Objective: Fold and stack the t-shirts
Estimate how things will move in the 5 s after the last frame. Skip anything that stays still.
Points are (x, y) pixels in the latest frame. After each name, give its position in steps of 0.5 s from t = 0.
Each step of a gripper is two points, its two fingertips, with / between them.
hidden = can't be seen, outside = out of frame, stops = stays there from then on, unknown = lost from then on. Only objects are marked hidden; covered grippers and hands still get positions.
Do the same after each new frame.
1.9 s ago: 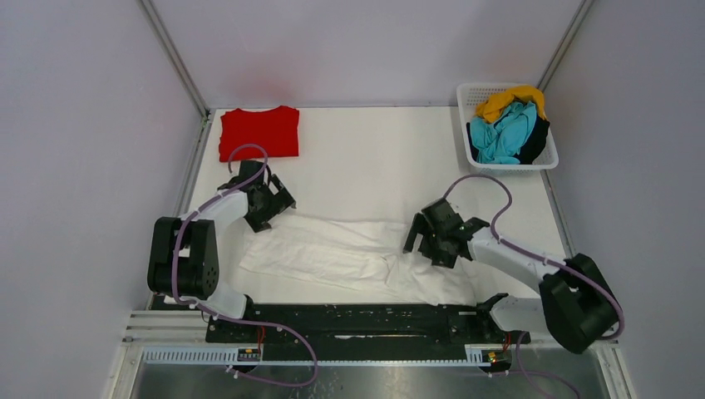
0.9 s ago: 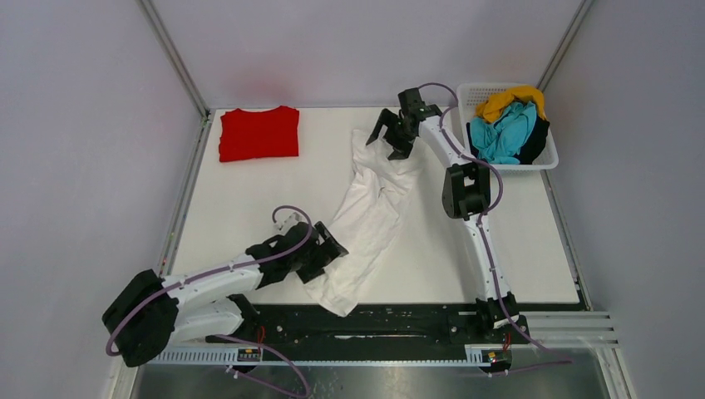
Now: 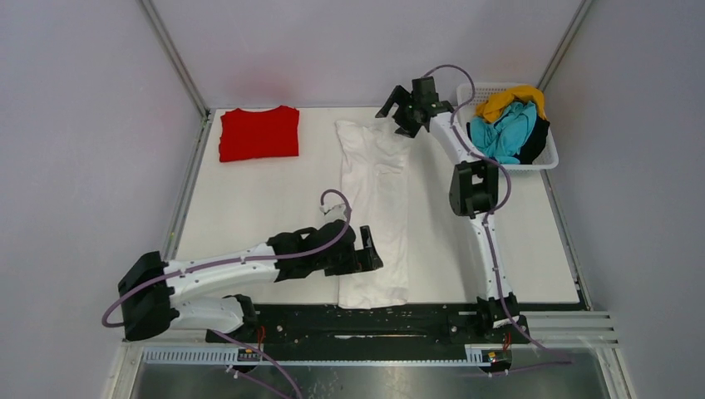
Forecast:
white t-shirt: (373, 212) (373, 212) (373, 212) (375, 212) (375, 198) (375, 183) (376, 180) (376, 179) (376, 179) (375, 181) (369, 198)
robot's left gripper: (351, 268)/(381, 264) (326, 291)/(340, 293) (337, 303)/(340, 303) (344, 306)/(344, 307) (354, 245)/(355, 245) (353, 193)/(354, 193) (347, 178)/(360, 175) (328, 211)/(353, 206) (346, 235)/(350, 234) (349, 237)/(349, 237) (345, 262)/(345, 262)
robot's right gripper: (376, 116)/(395, 130) (383, 236)/(410, 239) (390, 292)/(408, 293) (397, 298)/(398, 298) (392, 257)/(393, 257) (392, 202)/(393, 203) (392, 184)/(408, 194) (401, 213)/(424, 224) (398, 235)/(410, 240) (404, 244)/(404, 244) (402, 263)/(411, 265)

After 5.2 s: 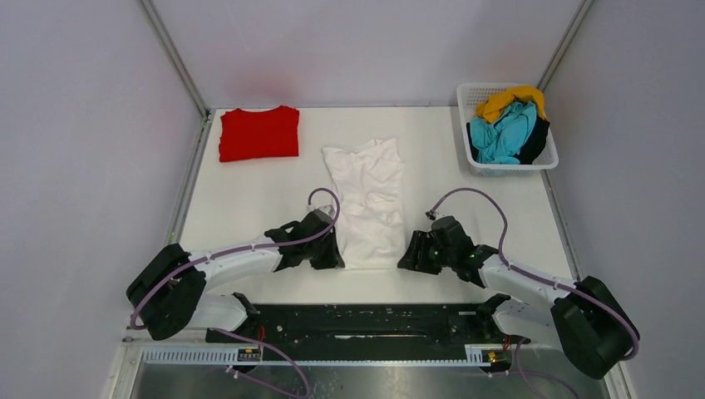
white t-shirt: (367, 204) (369, 211) (377, 208) (378, 208) (381, 204) (381, 203) (381, 203) (383, 208) (381, 219) stops
robot's left gripper: (343, 265)/(343, 265) (338, 268)/(339, 268) (337, 237)/(338, 237) (344, 182)/(345, 182) (344, 159)/(357, 156) (339, 167)/(365, 161) (354, 213)/(378, 208) (358, 236)/(381, 232) (358, 195)/(384, 189) (348, 199)/(373, 193) (327, 200)/(356, 193)
robot's right gripper: (398, 264)/(410, 267) (399, 275)/(399, 275) (404, 262)/(404, 262) (410, 213)/(410, 213) (409, 187)/(412, 189) (407, 174)/(428, 188) (384, 167)/(403, 179) (381, 178)/(399, 190) (387, 196)/(404, 204) (387, 222)/(403, 235) (406, 214)/(428, 222)

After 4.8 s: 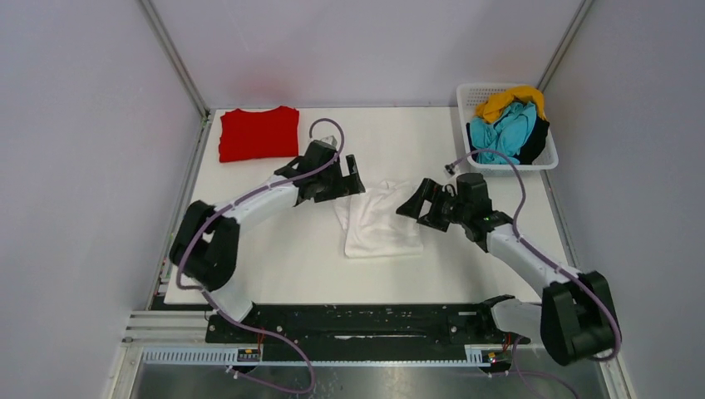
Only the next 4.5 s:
white t-shirt: (381, 220) (387, 220) (384, 214) (338, 176) (294, 133) (281, 113) (273, 110) (265, 116) (260, 120) (252, 124)
robot's left gripper: (336, 196)/(364, 189) (332, 215)/(359, 209) (363, 200)/(364, 200) (319, 138)/(320, 139) (279, 108)/(280, 108) (270, 81)/(271, 81) (257, 87)/(259, 87) (238, 94)/(239, 94) (213, 91)/(241, 95) (245, 101)/(277, 94)
robot's right gripper: (397, 210)/(417, 219) (417, 226)/(441, 235) (425, 229)/(451, 237) (429, 228)/(456, 237) (432, 231)/(460, 239) (432, 233)/(460, 241) (431, 234)/(459, 242) (433, 236)/(461, 244) (434, 235)/(462, 244) (445, 224)/(473, 235)

